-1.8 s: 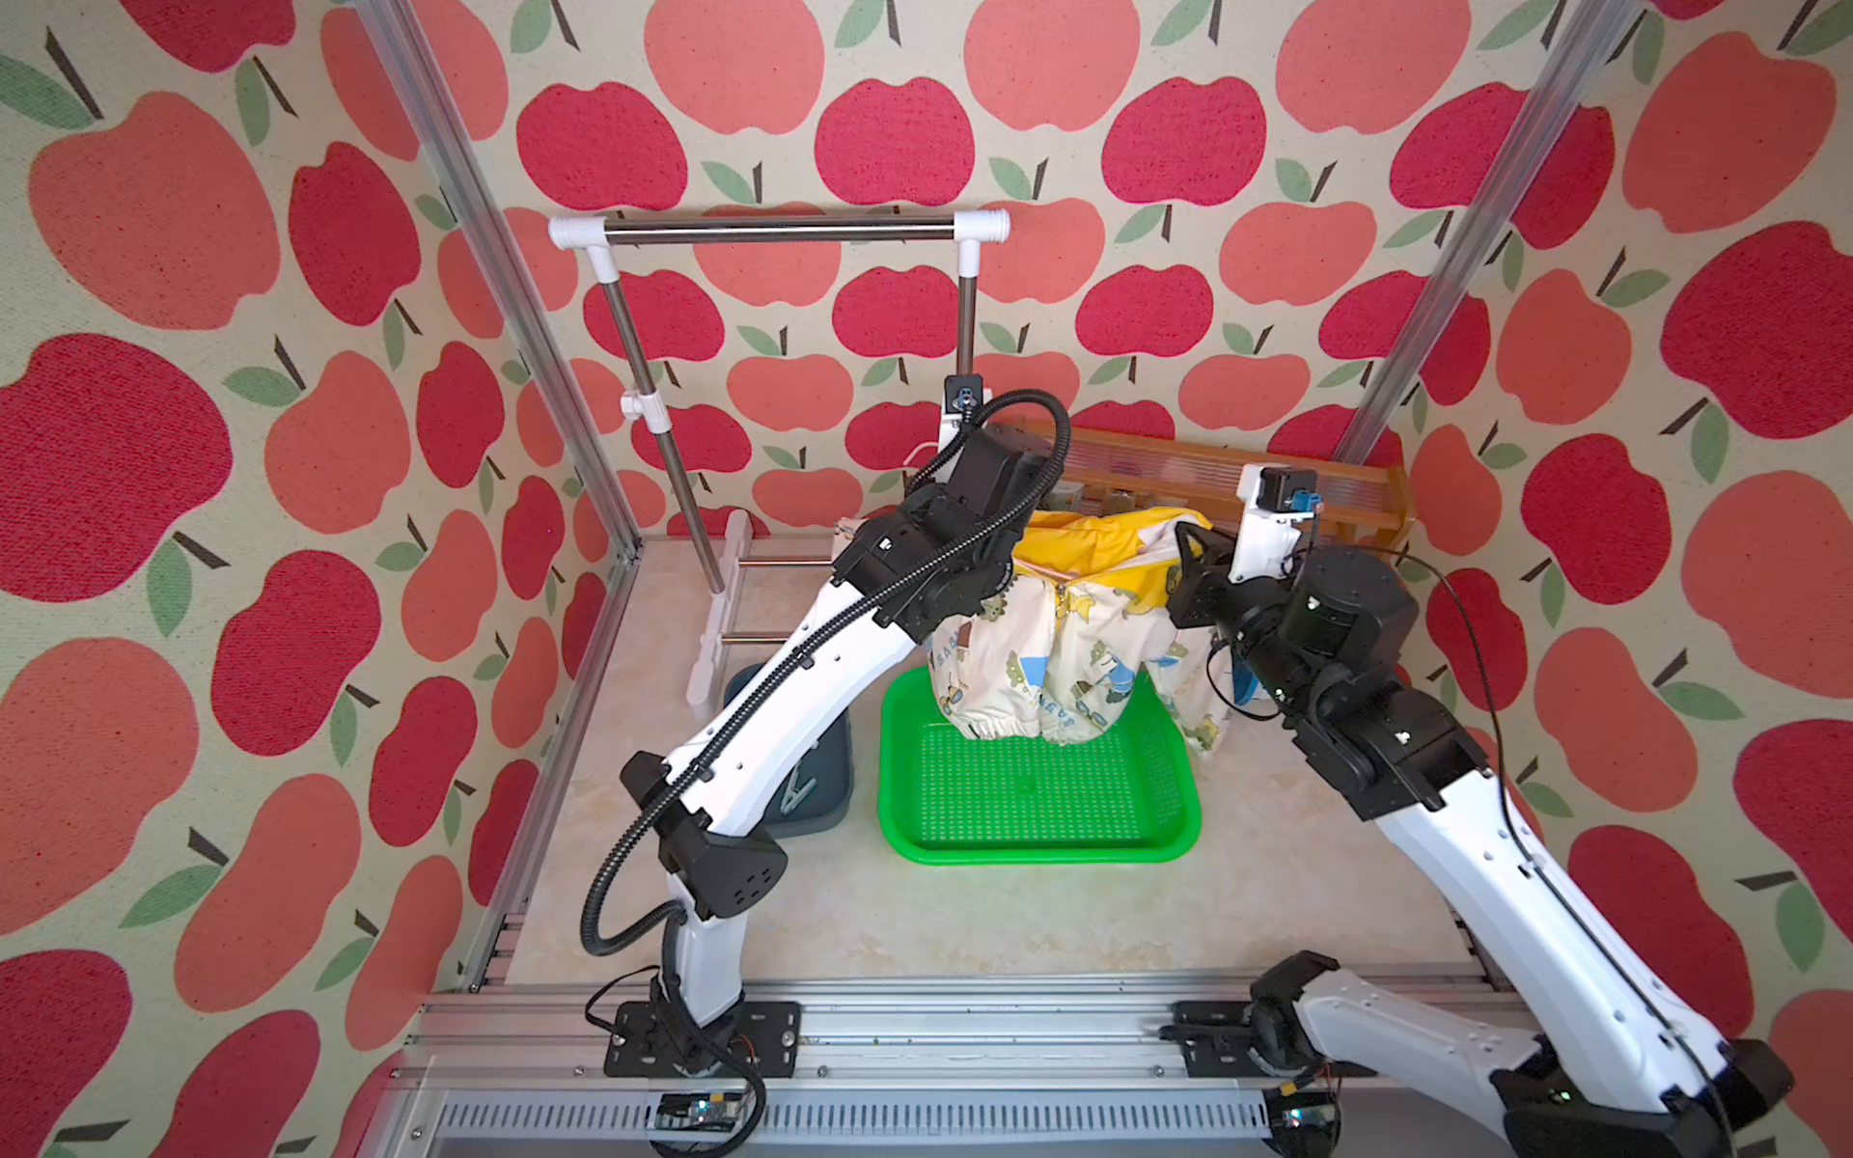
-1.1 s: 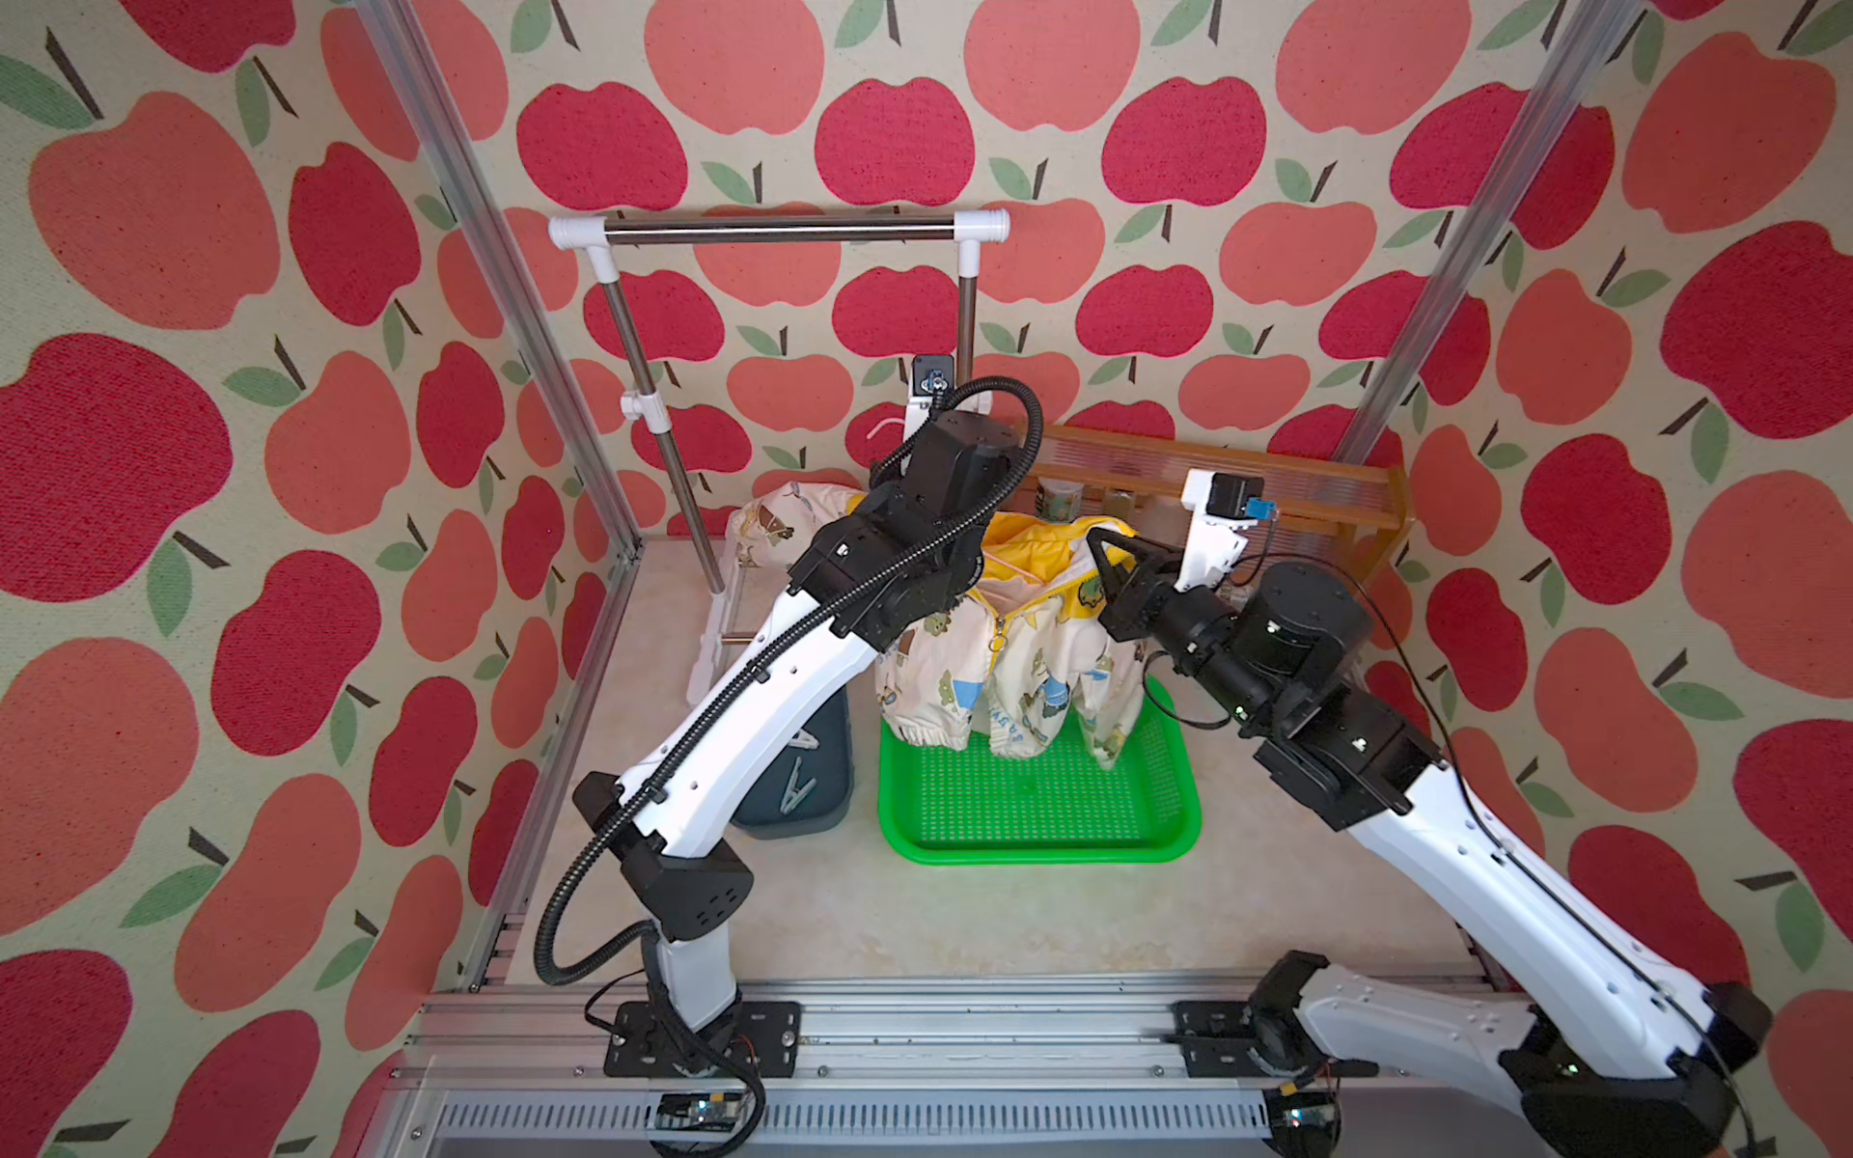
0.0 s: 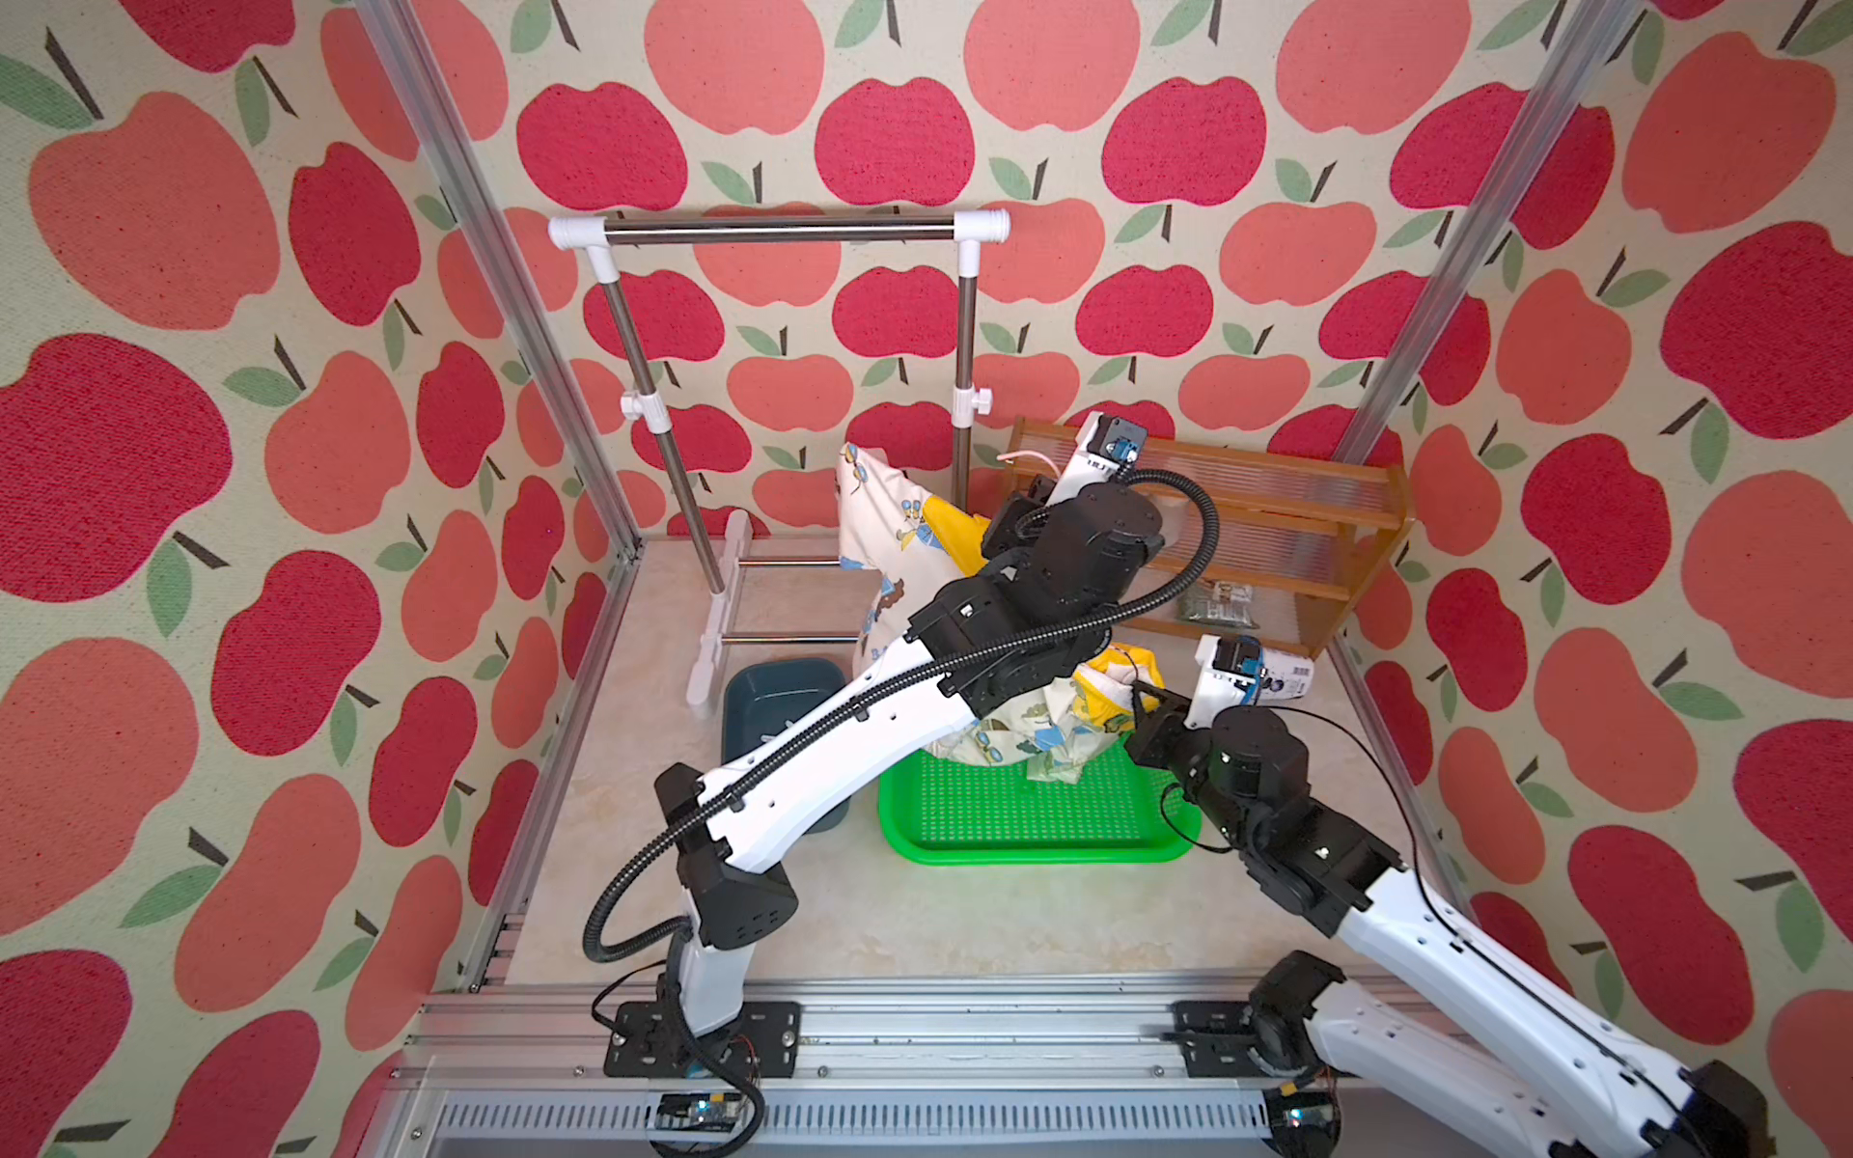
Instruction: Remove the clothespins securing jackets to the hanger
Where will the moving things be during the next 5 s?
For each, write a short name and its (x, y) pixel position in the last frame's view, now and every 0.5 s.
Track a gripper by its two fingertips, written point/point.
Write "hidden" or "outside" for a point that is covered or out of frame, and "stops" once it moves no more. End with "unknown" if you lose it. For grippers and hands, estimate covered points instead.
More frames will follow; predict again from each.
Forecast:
yellow and white printed jacket: (990, 631) (986, 640) (982, 648) (984, 648) (984, 645) (987, 648) (993, 658) (998, 667) (997, 671) (991, 674) (981, 672)
pink wire hanger: (1010, 556) (1015, 569) (1015, 583) (1022, 585) (1024, 583) (1027, 587) (1037, 597) (1044, 606) stops
robot's left gripper: (1040, 480)/(1043, 480) (1059, 491)/(1061, 492) (1059, 505)/(1061, 506) (1072, 512)/(1075, 513) (1072, 519)/(1075, 520) (1058, 513)/(1084, 520) (958, 502)/(1063, 524) (853, 558)/(954, 568) (960, 597)/(1033, 610) (968, 594)/(1031, 603) (992, 589)/(993, 589)
robot's right gripper: (1134, 686)/(1137, 687) (1096, 727)/(1129, 735) (1189, 679)/(1244, 681) (1090, 679)/(1133, 651) (1060, 642)/(1092, 616) (1065, 633)/(1068, 630) stops

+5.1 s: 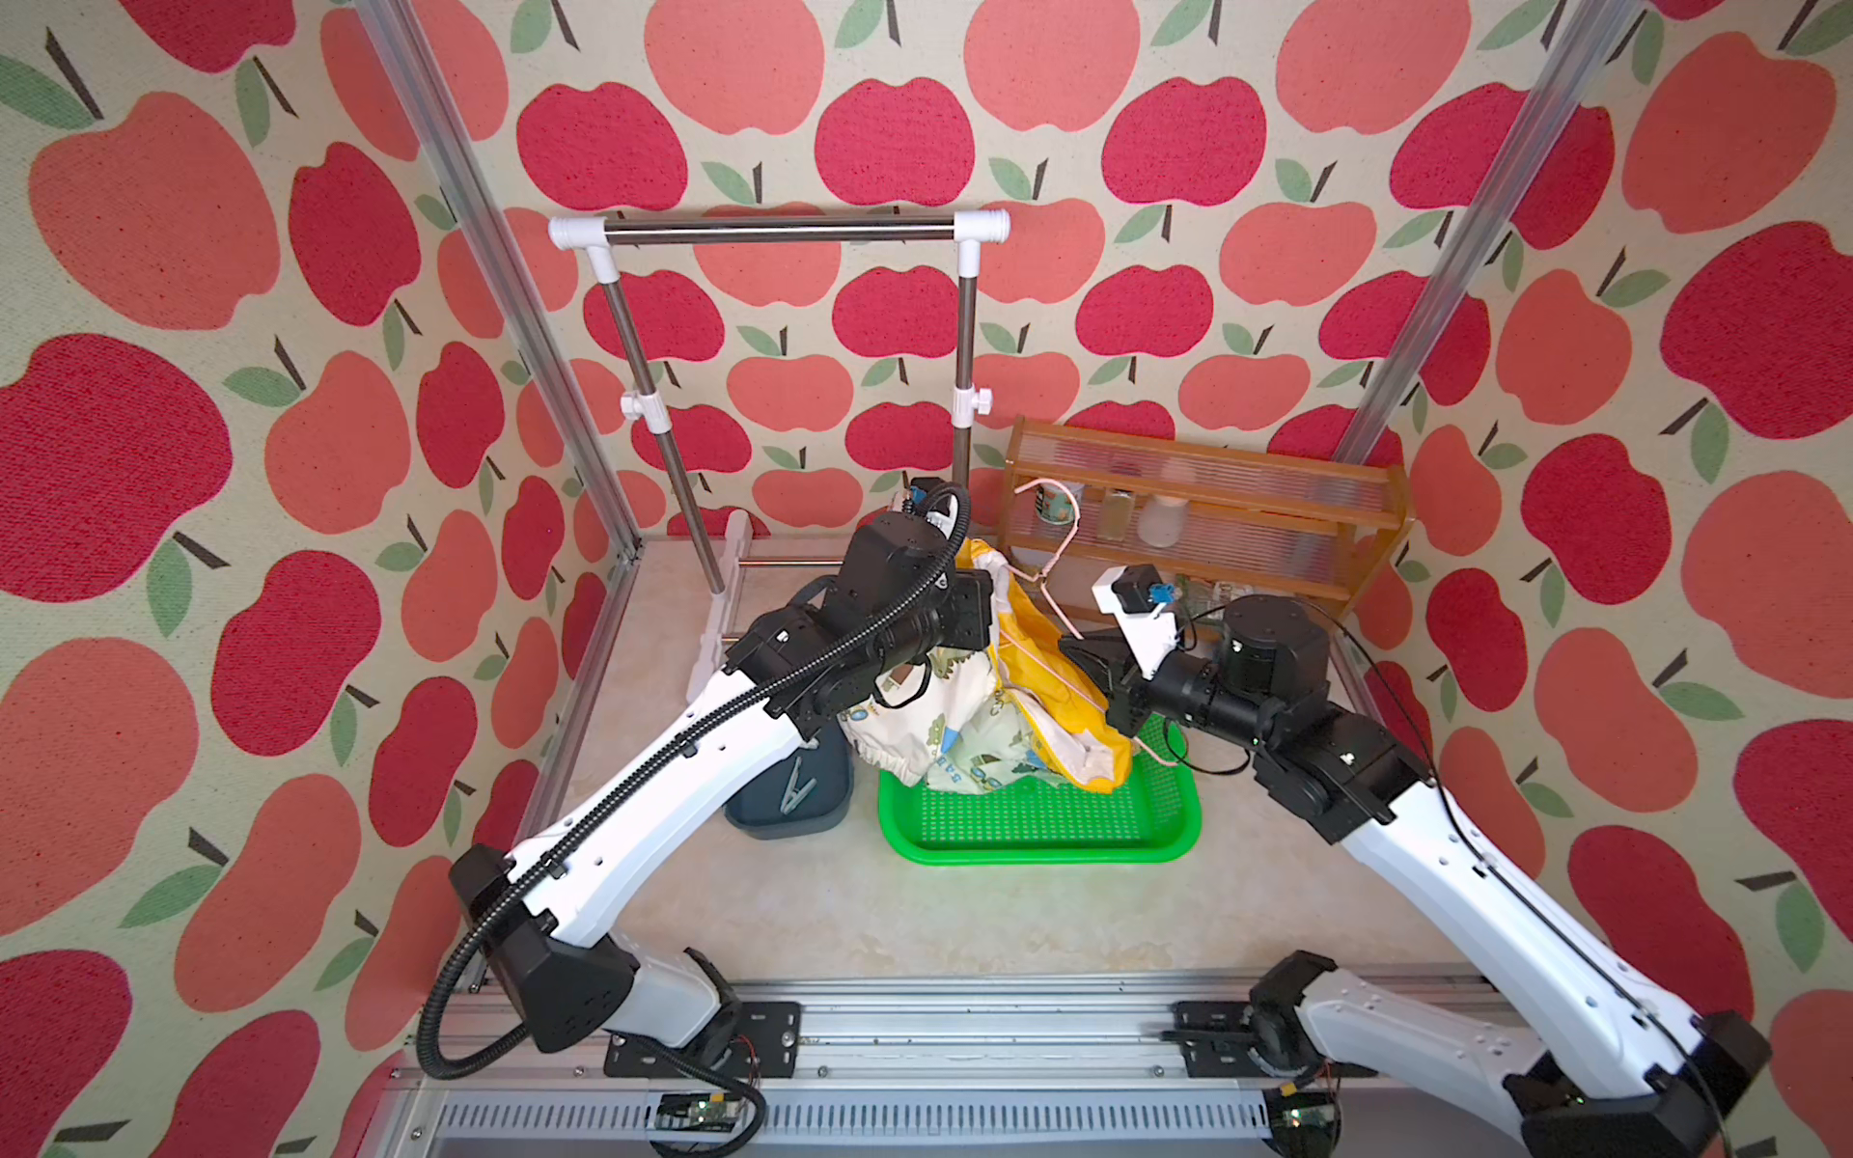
yellow and white printed jacket: (979, 672) (973, 666) (979, 660) (1054, 758) (1039, 764) (1045, 770) (1043, 766) (1039, 766) stops
pink wire hanger: (1054, 611) (1103, 614) (1178, 565) (1196, 541) (1187, 533) (1186, 538) (1185, 538) (1186, 538) (1184, 538) (1195, 540) (1207, 541)
robot's left gripper: (986, 585)/(988, 585) (975, 539)/(977, 539) (1001, 536)/(1004, 536) (1086, 641)/(1088, 642) (1022, 637)/(1024, 638) (1048, 758)/(1049, 759) (1004, 774)/(1006, 774) (992, 730)/(1045, 750) (1077, 691)/(1138, 721) (1097, 781)/(1143, 810) (1056, 781)/(1099, 806)
robot's right gripper: (1060, 644)/(1063, 641) (1124, 662)/(1127, 659) (1223, 654)/(1227, 651) (1232, 602)/(1236, 600) (1226, 596)/(1231, 594) (1226, 600)/(1230, 598) (1221, 597)/(1225, 594) (1216, 599)/(1220, 596) (1218, 593)/(1223, 591) (1254, 590)/(1259, 588) (1242, 602)/(1246, 600)

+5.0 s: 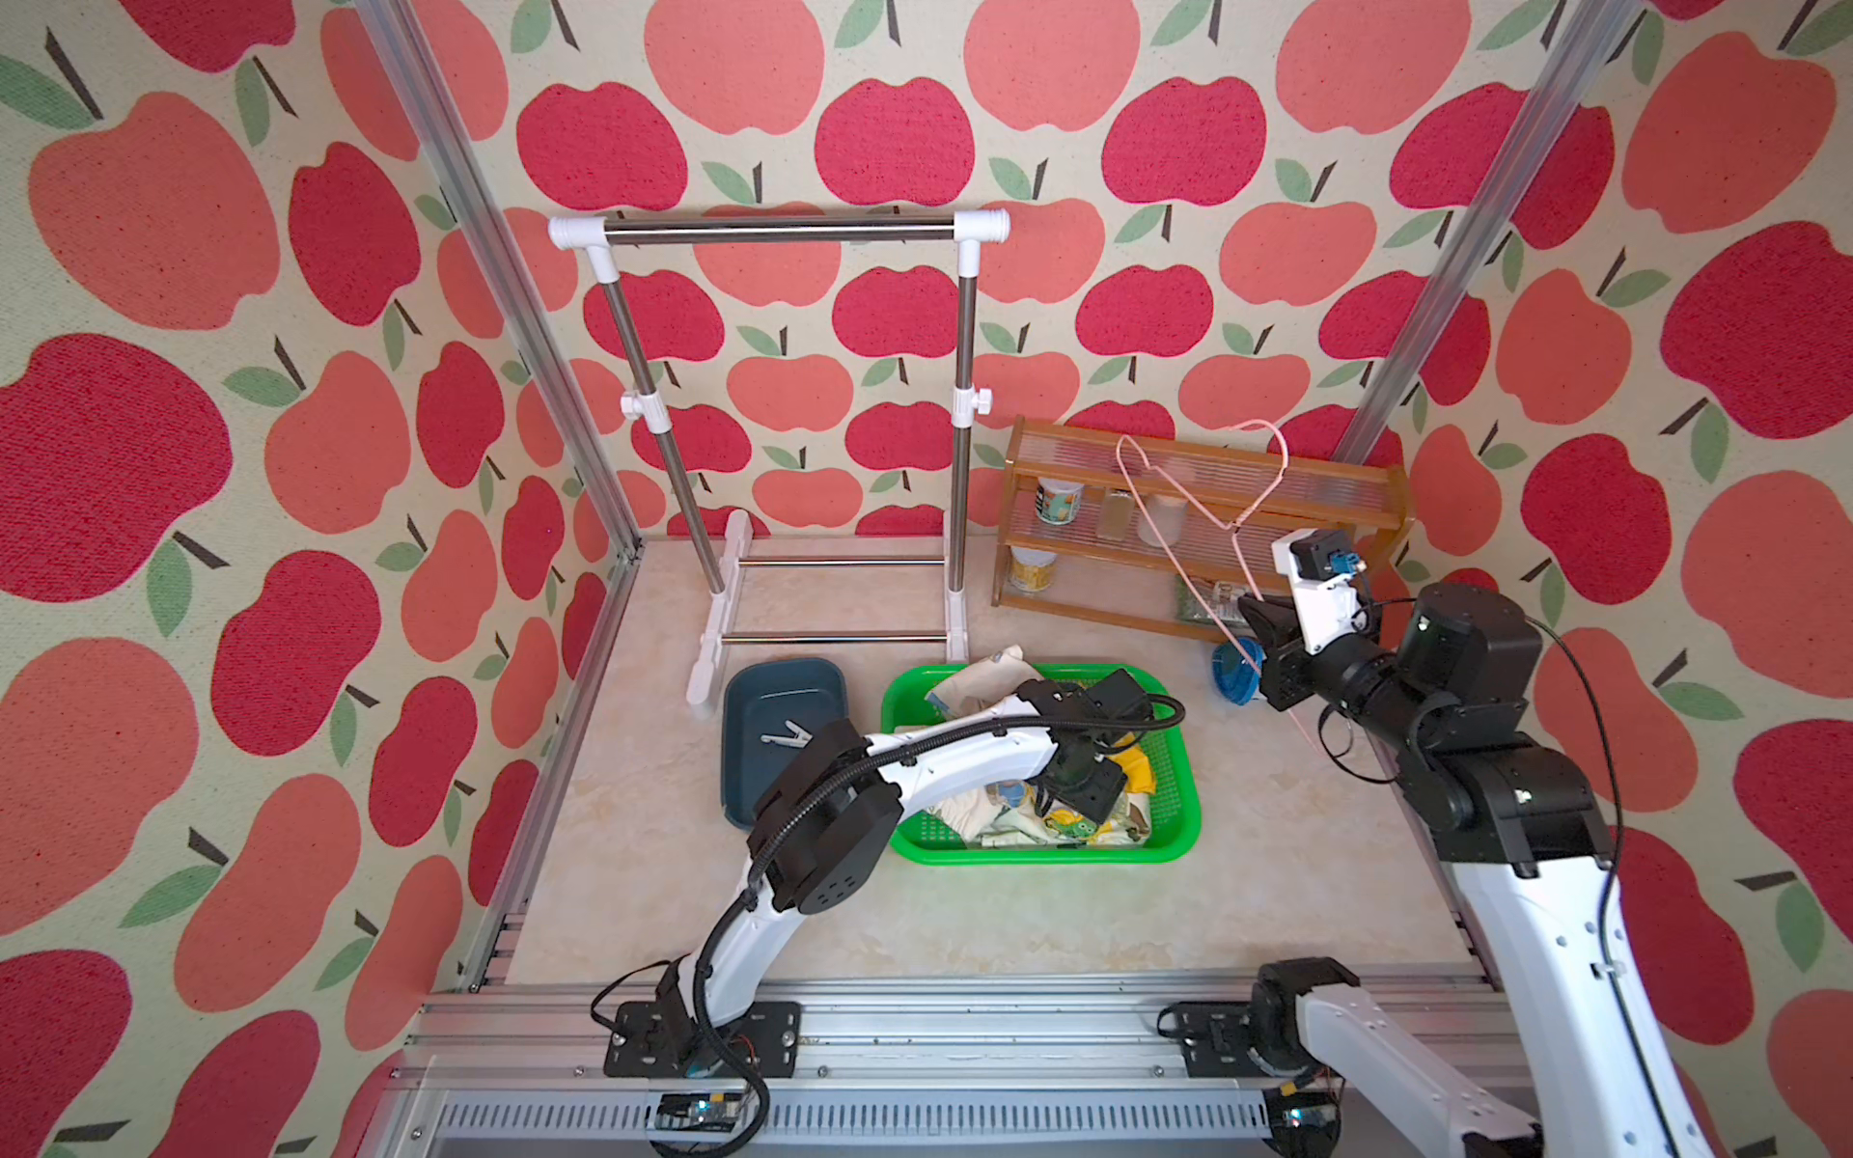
pink wire hanger: (1207, 541) (1183, 549) (1145, 557) (1094, 560) (1073, 557) (1045, 560) (1008, 561) (1019, 601) (1028, 606) (1038, 609) (1053, 574)
robot's left gripper: (1057, 778)/(1103, 804) (1036, 623)/(1116, 649) (1003, 552)/(1060, 550) (1052, 534)/(1110, 531) (1093, 544)/(1128, 544) (1113, 547)/(1115, 547) (1064, 565)/(1067, 565) (1072, 626)/(1074, 626) (1090, 644)/(1092, 646) (1090, 637)/(1093, 638) (1054, 594)/(1126, 634)
robot's right gripper: (1241, 602)/(1245, 600) (1220, 601)/(1224, 599) (1166, 598)/(1169, 596) (1114, 600)/(1117, 598) (1101, 599)/(1104, 597) (1091, 606)/(1110, 594) (1163, 568)/(1204, 548) (1163, 529)/(1183, 512) (1154, 543)/(1169, 527) (1148, 542)/(1149, 541) (1166, 521)/(1168, 521)

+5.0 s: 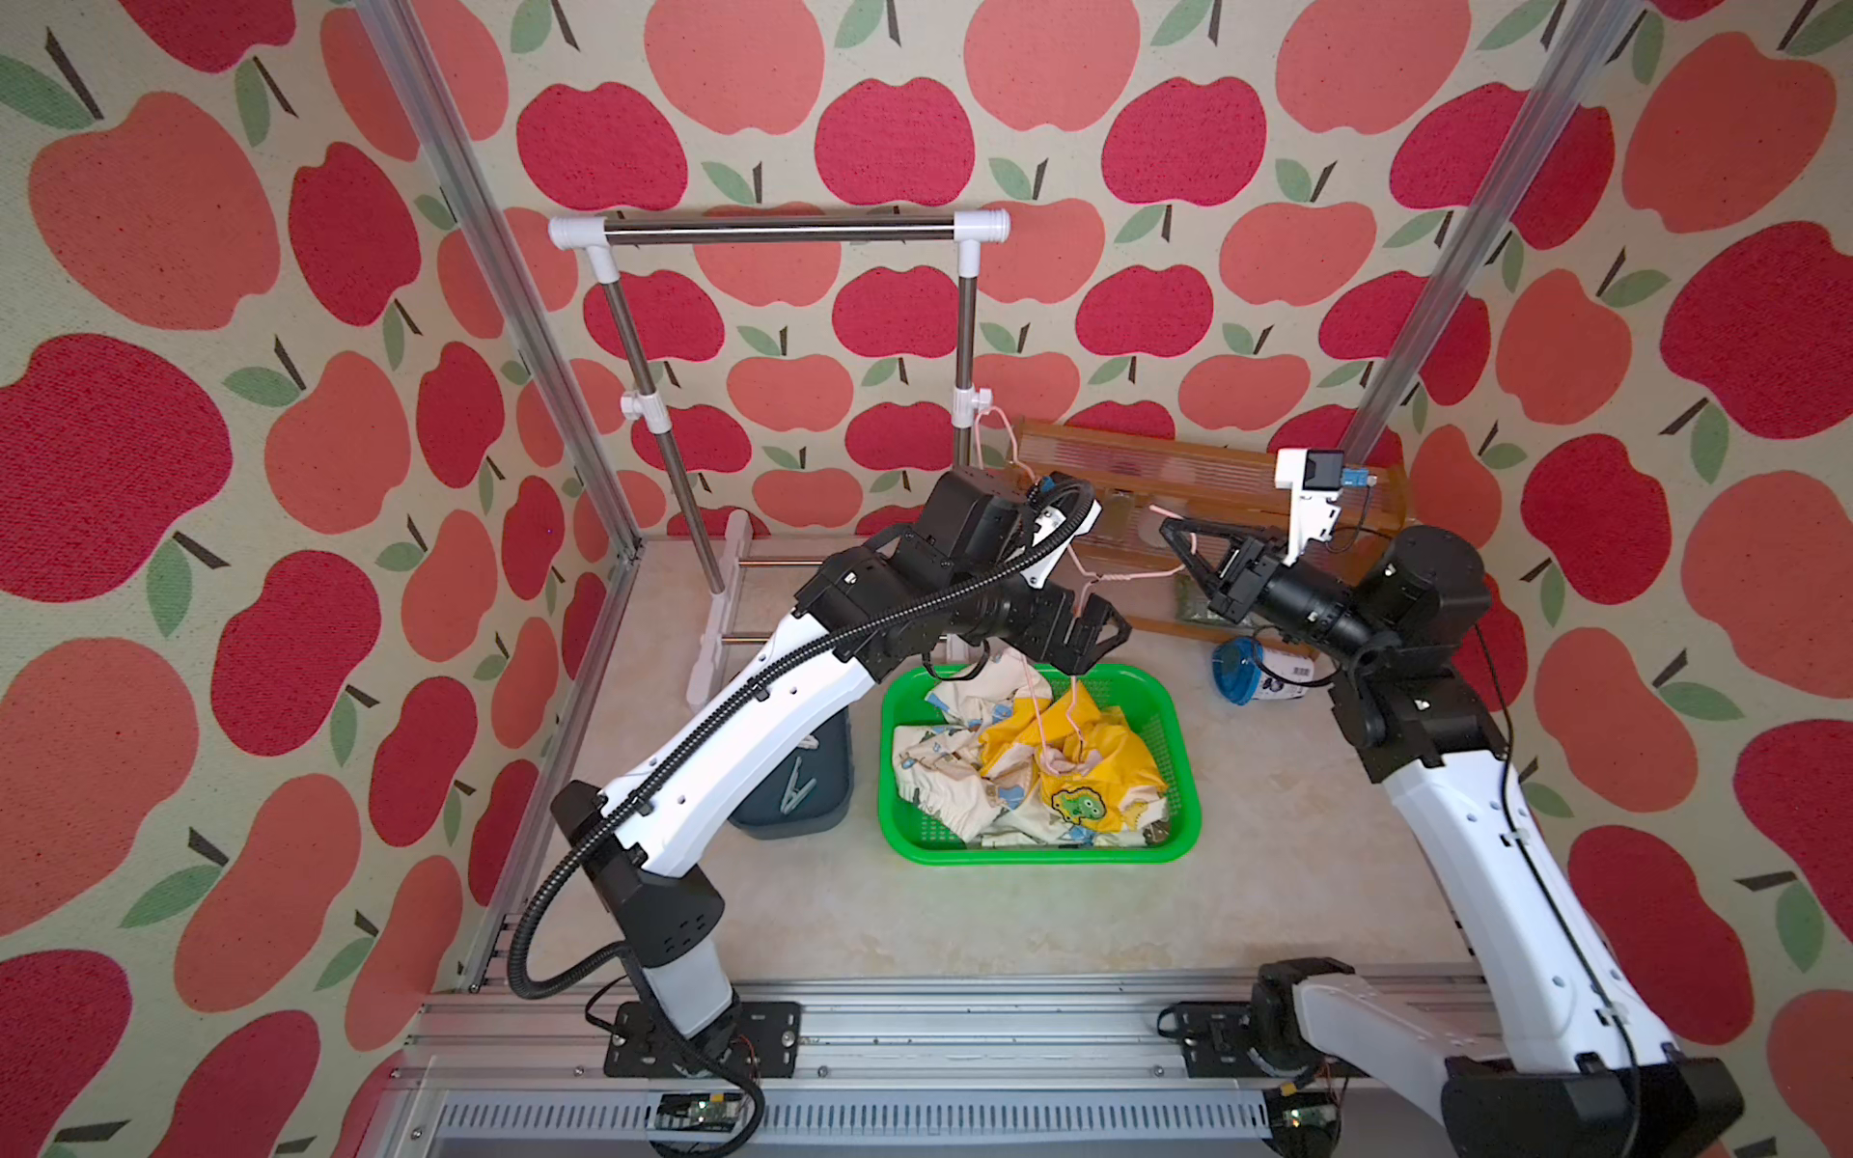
pink wire hanger: (1054, 579) (1039, 501) (1055, 503) (1060, 499) (1063, 507) (1087, 525) (1071, 519) (938, 422) (788, 377) (748, 383) (771, 332)
robot's left gripper: (1058, 595)/(1127, 634) (1010, 628)/(1089, 666) (962, 657)/(1035, 676) (973, 655)/(1044, 673) (994, 650)/(1028, 659) (1015, 654)/(1017, 655) (1008, 651)/(1009, 652) (909, 603)/(912, 603) (805, 580)/(807, 580) (771, 593)/(774, 593) (766, 484)/(769, 484)
robot's right gripper: (1164, 524)/(1165, 524) (1139, 459)/(1141, 460) (1126, 457)/(1129, 457) (1141, 447)/(1143, 448) (1146, 453)/(1149, 455) (1153, 456)/(1155, 458) (1138, 448)/(1161, 461) (1110, 517)/(1174, 513) (1148, 534)/(1230, 526) (1137, 540)/(1216, 538) (1163, 557)/(1245, 563)

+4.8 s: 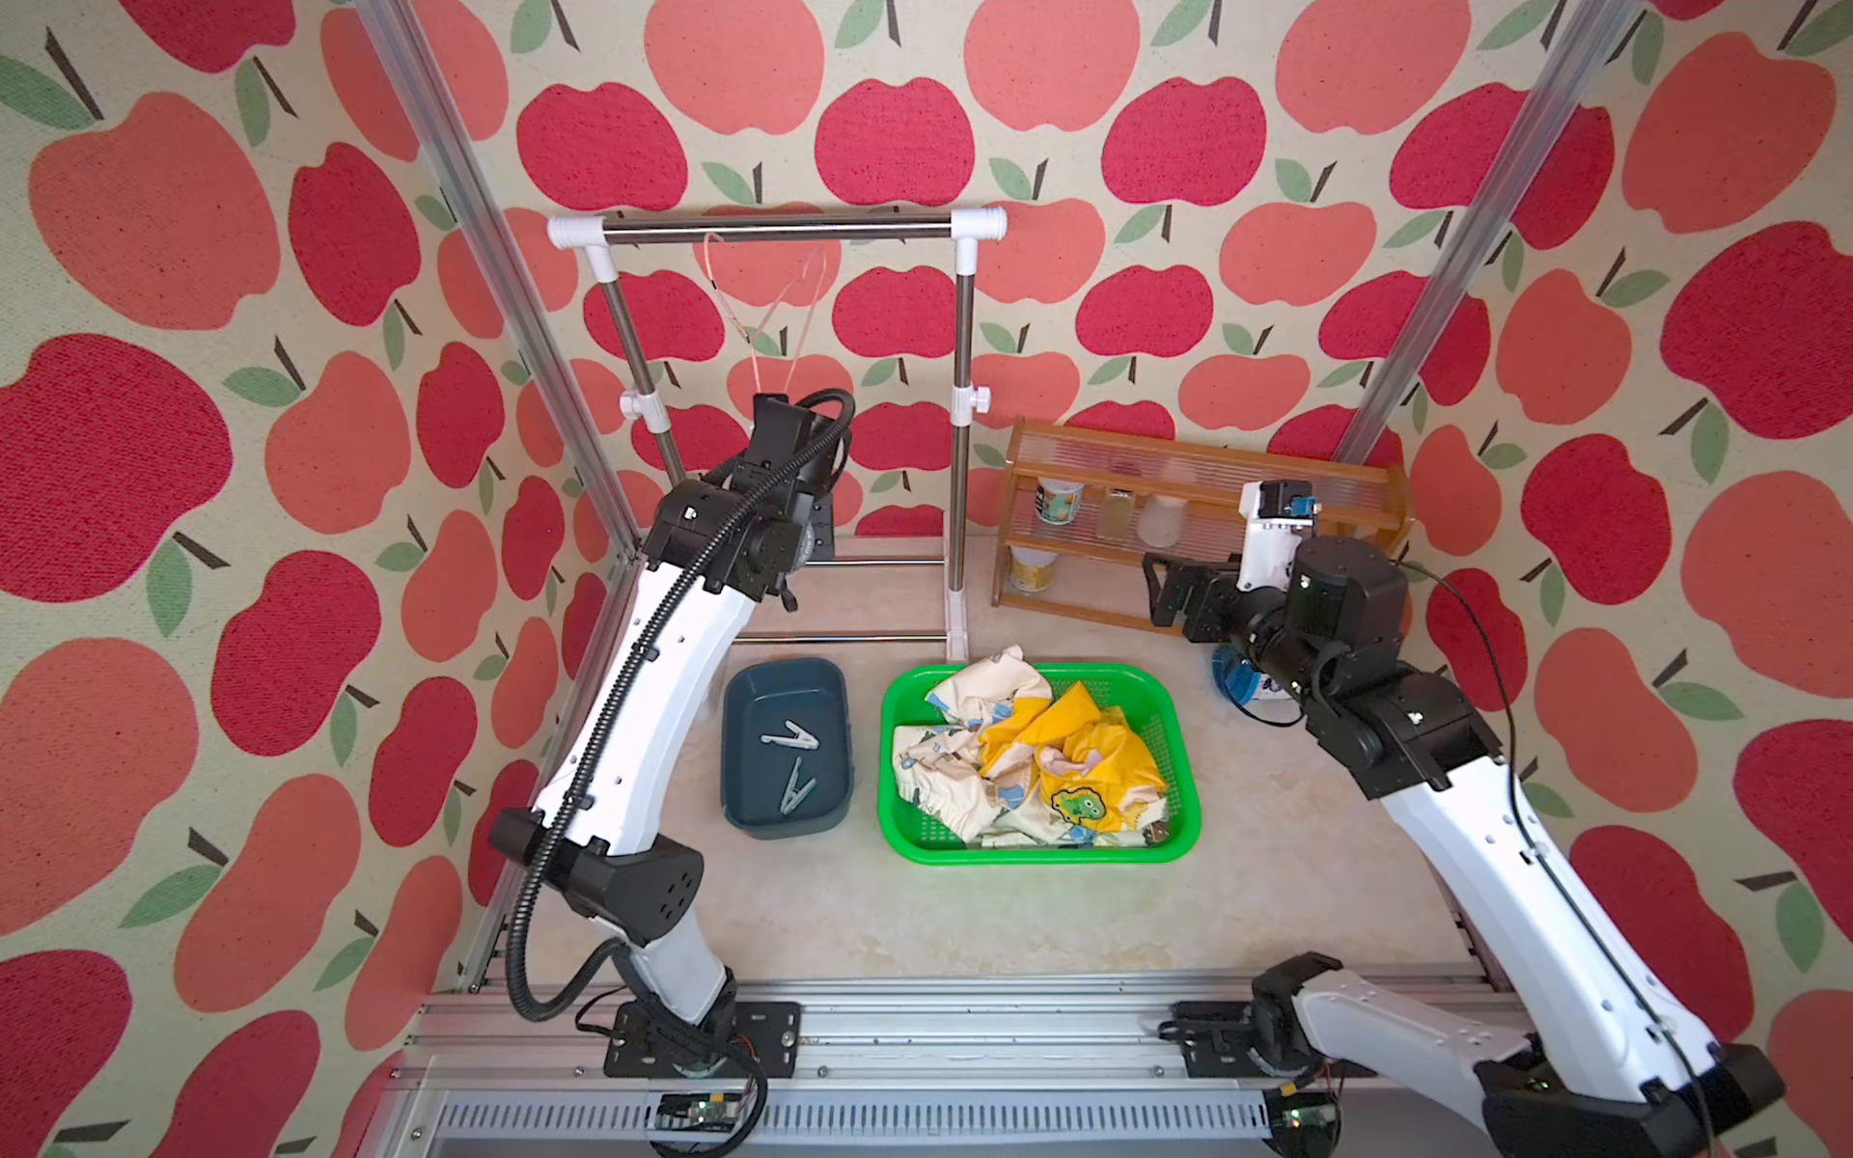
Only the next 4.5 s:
pink wire hanger: (773, 333) (767, 330) (760, 330) (769, 340) (775, 367) (776, 369) (776, 368) (745, 368) stops
robot's left gripper: (778, 518)/(780, 518) (767, 476)/(769, 477) (774, 473)/(776, 473) (747, 515)/(824, 519) (693, 569)/(783, 564) (659, 735)/(736, 712) (658, 732)/(727, 709) (669, 704)/(738, 689) stops
robot's right gripper: (1148, 558)/(1229, 561) (1185, 563)/(1267, 574) (1194, 571)/(1276, 584) (1197, 573)/(1280, 587) (1200, 579)/(1290, 591) (1222, 625)/(1314, 633) (1263, 683)/(1351, 703) (1257, 697)/(1341, 717) (1210, 691)/(1286, 699) (1190, 693)/(1261, 693)

